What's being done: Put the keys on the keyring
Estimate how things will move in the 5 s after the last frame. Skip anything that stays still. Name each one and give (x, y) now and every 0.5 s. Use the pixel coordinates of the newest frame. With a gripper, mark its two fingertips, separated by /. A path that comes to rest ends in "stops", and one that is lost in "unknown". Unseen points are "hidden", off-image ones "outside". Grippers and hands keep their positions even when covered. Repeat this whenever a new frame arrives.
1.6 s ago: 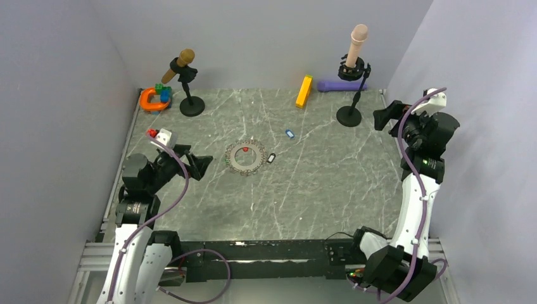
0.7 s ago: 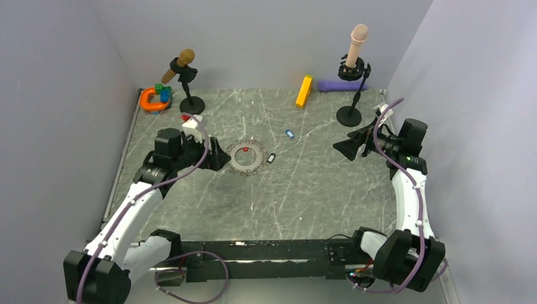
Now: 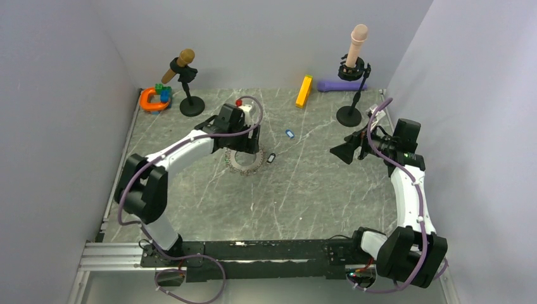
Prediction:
robot's left gripper: (241, 146)/(258, 150) (250, 146)/(260, 149) (260, 133)/(270, 137) (202, 131)/(224, 138) (190, 141)/(214, 149) stops
robot's right gripper: (331, 149)/(344, 139) (329, 150)/(343, 139) (323, 153)/(336, 140) (296, 132)/(304, 122) (285, 138)/(292, 134) (288, 138)/(292, 135) (290, 138)/(291, 137) stops

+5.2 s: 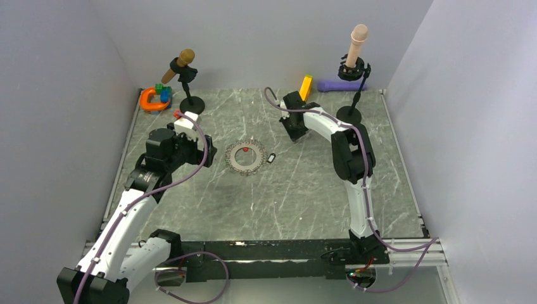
key with blue tag: hidden hidden (295, 168) hidden hidden (286, 206) hidden (276, 202) stops
robot's left gripper: (193, 140)/(216, 149) (206, 134)/(226, 145) (248, 157)/(258, 178) (256, 180)/(264, 203) (258, 188)/(264, 208) (277, 191)/(279, 199) (275, 191)/(278, 202) (257, 192)/(263, 203) (251, 190)/(258, 202) stops
robot's right gripper: (293, 140)/(295, 139) (294, 137)/(294, 137) (294, 153)/(294, 153) (313, 189)/(313, 189) (296, 200)/(296, 200) (287, 203)/(287, 203) (287, 199)/(287, 199) (280, 195)/(280, 195) (269, 195)/(269, 194) (281, 194)/(281, 189) (273, 189)/(273, 184)

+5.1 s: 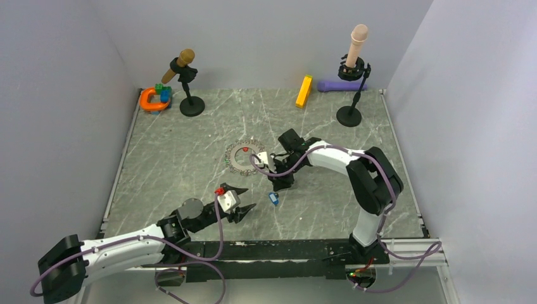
key with blue tag: (274, 198) (274, 198) (274, 198) (274, 193) (274, 188) (275, 185) (285, 202) (282, 204) (282, 204) (279, 196) (276, 191)
robot's left gripper: (248, 189)/(256, 203) (246, 187)/(255, 200) (246, 187)/(254, 201) (246, 187)/(255, 201) (246, 186)/(254, 200) (248, 177)/(256, 189) (246, 181)/(254, 193) stops
robot's right gripper: (274, 190)/(273, 186) (272, 195)/(271, 191) (273, 196)/(272, 193) (272, 194)/(272, 194) (268, 180)/(268, 180) (273, 180)/(273, 180) (286, 191)/(285, 187) (283, 200)/(281, 194) (283, 199)/(282, 196) (280, 194)/(280, 194) (271, 176)/(271, 176)

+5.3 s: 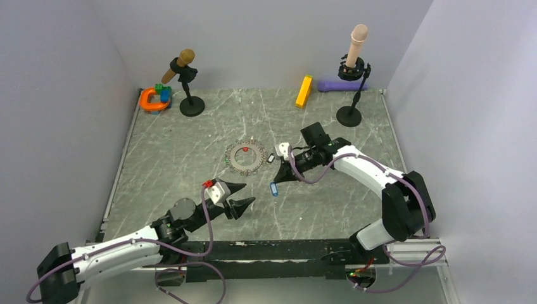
key with blue tag: (274, 189) (284, 191) (289, 194) (289, 194) (289, 194) (289, 194) (284, 179) (280, 185) (278, 191) (278, 198) (279, 202)
robot's left gripper: (246, 184)/(255, 197) (247, 185)/(255, 197) (247, 185)/(255, 198) (247, 186)/(256, 198) (245, 185)/(253, 197) (244, 186)/(252, 198) (244, 187)/(252, 199) (245, 186)/(253, 198) (249, 187)/(256, 200) (268, 189)/(270, 198) (273, 194)/(274, 200)
robot's right gripper: (274, 182)/(274, 182) (285, 183)/(285, 183) (294, 192)/(293, 190) (293, 193)/(293, 187) (290, 193)/(289, 188) (289, 189)/(289, 189) (284, 175)/(284, 175) (280, 178)/(280, 178) (282, 187)/(282, 187) (281, 195)/(281, 195) (281, 195)/(281, 195)

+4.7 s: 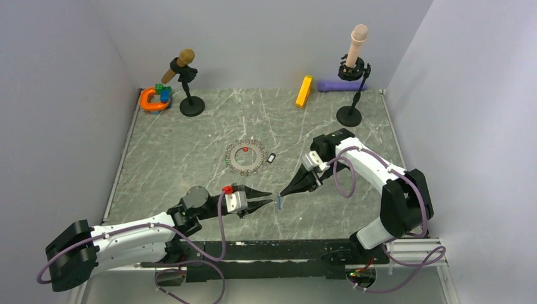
robot's left gripper: (272, 194)/(273, 199) (274, 193)/(275, 200) (278, 194)/(278, 198) (279, 194)/(279, 197) (279, 196)/(279, 196) (274, 190)/(274, 190) (273, 190)/(273, 190) (273, 189)/(273, 189) (273, 188)/(273, 188) (270, 183)/(273, 192) (252, 188)/(258, 202)
robot's right gripper: (281, 195)/(281, 195) (281, 195)/(281, 195) (281, 195)/(281, 195) (281, 196)/(281, 196) (280, 196)/(280, 196) (283, 197)/(280, 192) (280, 191)/(277, 184) (276, 192)/(274, 188) (274, 189)/(273, 186) (274, 189)/(274, 189) (279, 199)/(279, 199)

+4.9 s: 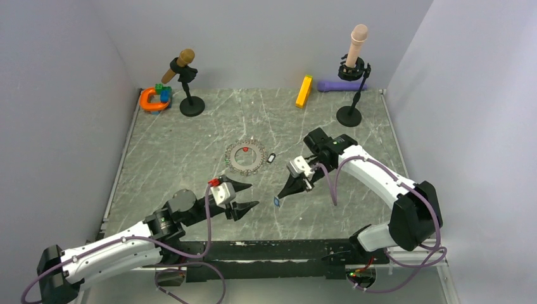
key with blue tag: (277, 202) (278, 206) (285, 201) (310, 190) (314, 184) (306, 183) (303, 182) stops
robot's left gripper: (252, 185)/(259, 200) (260, 196)/(263, 206) (261, 196)/(264, 206) (257, 193)/(260, 203) (255, 192)/(258, 203) (251, 193)/(255, 203) (251, 193)/(255, 204) (251, 193)/(255, 204) (249, 189)/(255, 203) (230, 172)/(245, 183) (220, 162)/(235, 158)
robot's right gripper: (278, 197)/(278, 197) (281, 204)/(281, 204) (285, 201)/(285, 201) (316, 182)/(316, 182) (315, 184)/(315, 184) (301, 180)/(301, 180) (300, 179)/(300, 179) (299, 180)/(299, 178) (299, 176)/(300, 173) (292, 167)/(293, 161) (295, 165)/(295, 158)

